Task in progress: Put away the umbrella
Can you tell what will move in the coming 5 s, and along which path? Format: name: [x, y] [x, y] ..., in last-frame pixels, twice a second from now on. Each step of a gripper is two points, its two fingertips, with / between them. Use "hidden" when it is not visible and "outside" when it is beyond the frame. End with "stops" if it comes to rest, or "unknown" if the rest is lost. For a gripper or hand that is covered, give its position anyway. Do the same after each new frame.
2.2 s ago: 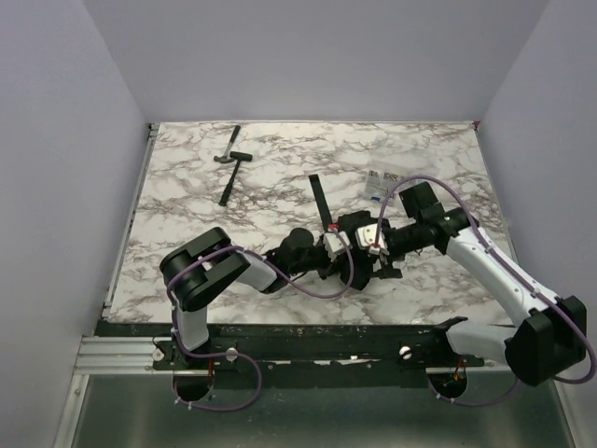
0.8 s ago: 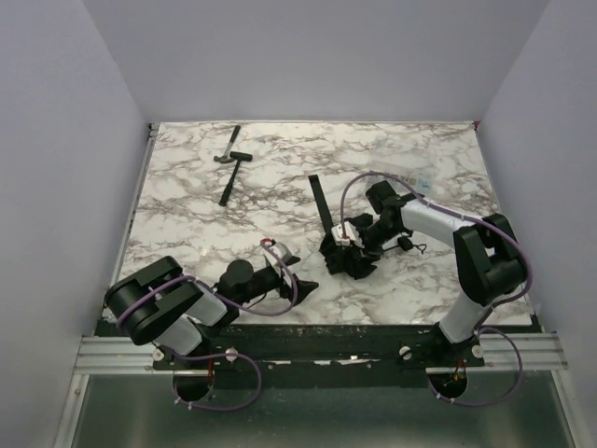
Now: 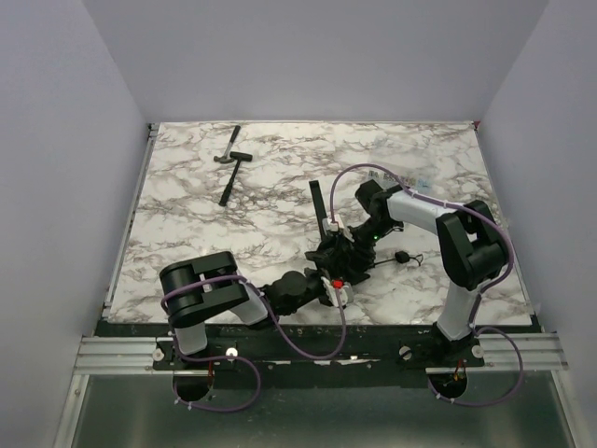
black folded umbrella: [345, 254] [349, 253] [354, 246] [350, 243] [345, 243] [339, 244] [331, 247] [330, 246] [327, 249] stops
robot's left gripper: [334, 250]/[344, 279] [341, 268]/[341, 270] [340, 263]/[342, 266] [338, 260]/[340, 263] [338, 259]/[340, 261] [337, 258]/[338, 259] [302, 246]/[319, 262] [306, 272]/[318, 298] [313, 261]/[325, 287] [316, 251]/[327, 273] [321, 264]/[325, 272]
robot's right gripper: [348, 276]/[346, 269] [349, 276]/[345, 260] [360, 234]/[356, 205] [367, 269]/[353, 236] [359, 272]/[346, 243] [348, 258]/[342, 246] [341, 264]/[335, 252] [336, 266]/[332, 255] [334, 269]/[329, 258] [332, 276]/[326, 265] [332, 275]/[326, 263]

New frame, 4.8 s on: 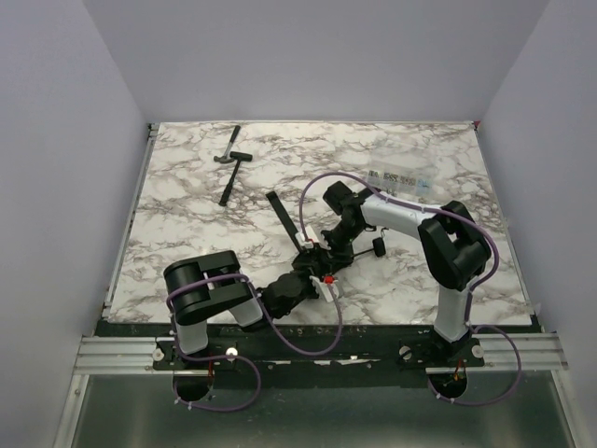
black folded umbrella: [323, 254] [329, 249] [333, 245] [334, 243] [335, 247] [338, 254] [340, 262] [343, 267] [343, 268] [340, 274] [337, 279]
robot's left gripper: [319, 259]/[325, 273] [326, 263]/[332, 272] [332, 255]/[337, 261] [332, 254]/[337, 260] [319, 253]/[330, 262] [284, 257]/[305, 255] [306, 262]/[309, 259] [320, 255]/[321, 255] [319, 252]/[319, 252] [309, 230]/[309, 230] [287, 225]/[299, 221]
robot's right gripper: [332, 277]/[326, 266] [348, 263]/[340, 236] [357, 261]/[344, 228] [351, 264]/[339, 236] [336, 256]/[332, 249] [339, 274]/[332, 265] [337, 277]/[330, 268] [341, 281]/[334, 272] [344, 283]/[337, 273] [341, 289]/[334, 279] [337, 288]/[332, 278]

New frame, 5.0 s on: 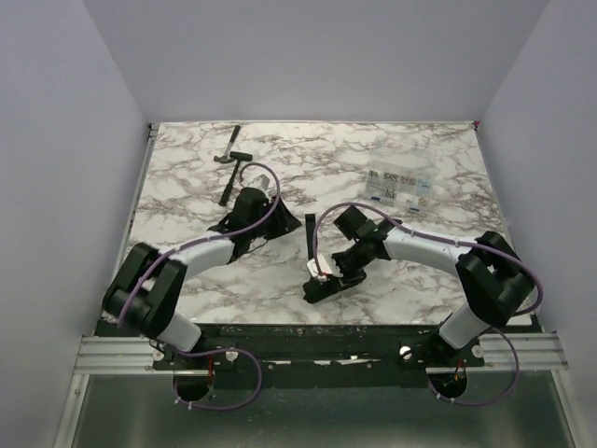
black folded umbrella: [337, 279] [335, 270] [338, 267] [345, 265] [357, 259] [365, 254] [367, 256] [368, 261] [359, 263] [355, 271] [355, 286]
robot's left gripper: [289, 226]/[299, 222] [268, 220]/[289, 234] [311, 260]/[314, 293] [328, 251]/[328, 278] [340, 265]/[341, 271] [347, 265]/[350, 271] [350, 268]/[352, 273] [349, 274]/[351, 277] [331, 267]/[342, 274] [312, 274]/[325, 293] [327, 267]/[335, 299]
robot's right gripper: [338, 289]/[332, 279] [333, 279]/[331, 270] [334, 277]/[333, 270] [344, 274]/[342, 266] [354, 268]/[353, 258] [371, 224]/[370, 192] [375, 267]/[363, 238] [367, 274]/[361, 259] [356, 272]/[352, 262] [351, 279]/[347, 270] [354, 295]/[351, 288]

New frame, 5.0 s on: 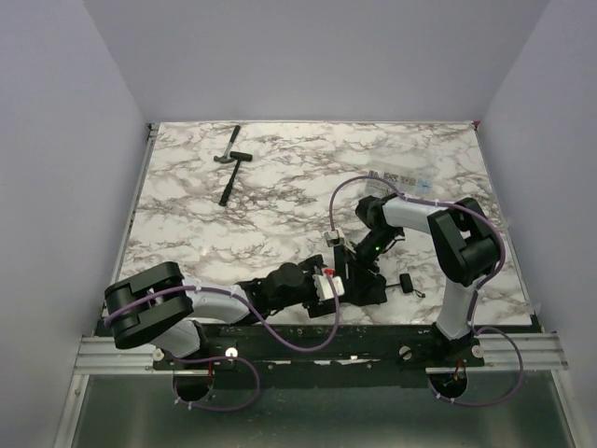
black folded umbrella: [354, 287] [354, 291] [362, 278] [365, 266] [364, 267] [359, 266] [354, 264] [348, 264] [345, 270] [347, 274] [356, 260]
robot's left gripper: [327, 267]/[336, 299] [345, 280]/[346, 307] [352, 281]/[353, 289] [352, 275]/[354, 281] [352, 274]/[355, 279] [333, 262]/[345, 272] [301, 257]/[318, 261] [311, 259]/[328, 286] [322, 257]/[331, 289] [333, 275]/[336, 288] [344, 270]/[348, 279]
robot's right gripper: [354, 295]/[351, 288] [354, 296]/[352, 290] [365, 263]/[363, 247] [381, 275]/[370, 240] [363, 286]/[353, 263] [353, 274]/[349, 265] [352, 275]/[348, 266] [350, 275]/[346, 267] [349, 284]/[345, 277] [349, 285]/[346, 278] [368, 245]/[366, 223]

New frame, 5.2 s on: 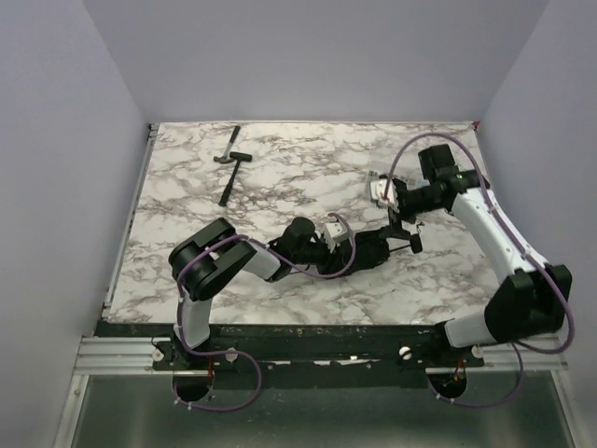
black folded umbrella: [360, 254] [363, 250] [363, 249] [363, 249] [365, 253] [368, 259] [370, 264] [373, 260] [372, 258] [368, 257] [371, 271]
robot's left gripper: [344, 266]/[348, 274] [347, 262]/[350, 267] [346, 257]/[352, 263] [305, 232]/[326, 249] [336, 260]/[343, 294] [347, 272]/[347, 285] [352, 269]/[354, 277] [353, 267]/[356, 272] [355, 265]/[358, 270] [317, 231]/[337, 252] [327, 258]/[334, 291]
robot's right gripper: [378, 235]/[375, 202] [371, 273]/[360, 242] [364, 257]/[361, 248] [361, 259]/[358, 249] [357, 265]/[354, 257] [359, 283]/[357, 277] [371, 253]/[371, 233] [380, 274]/[372, 239] [369, 263]/[366, 253] [365, 263]/[361, 253] [363, 278]/[361, 272]

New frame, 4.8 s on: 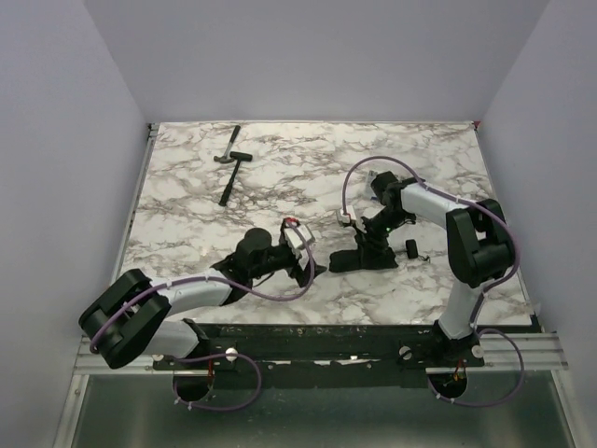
black folded umbrella: [368, 259] [376, 285] [379, 284] [376, 280] [374, 274] [371, 268] [368, 264] [366, 263] [363, 259] stops
robot's left gripper: [311, 239]/[326, 266] [344, 266]/[346, 300] [357, 284]/[358, 295] [355, 276]/[357, 285] [353, 272]/[354, 278] [353, 271]/[354, 276] [347, 259]/[354, 268] [314, 242]/[332, 259] [327, 276]/[341, 286] [323, 279]/[339, 289] [308, 274]/[331, 290]
robot's right gripper: [362, 266]/[359, 258] [366, 286]/[365, 281] [369, 290]/[367, 285] [382, 237]/[380, 205] [377, 280]/[368, 247] [372, 276]/[369, 262] [369, 271]/[367, 262] [367, 267]/[366, 258] [363, 264]/[363, 254] stops

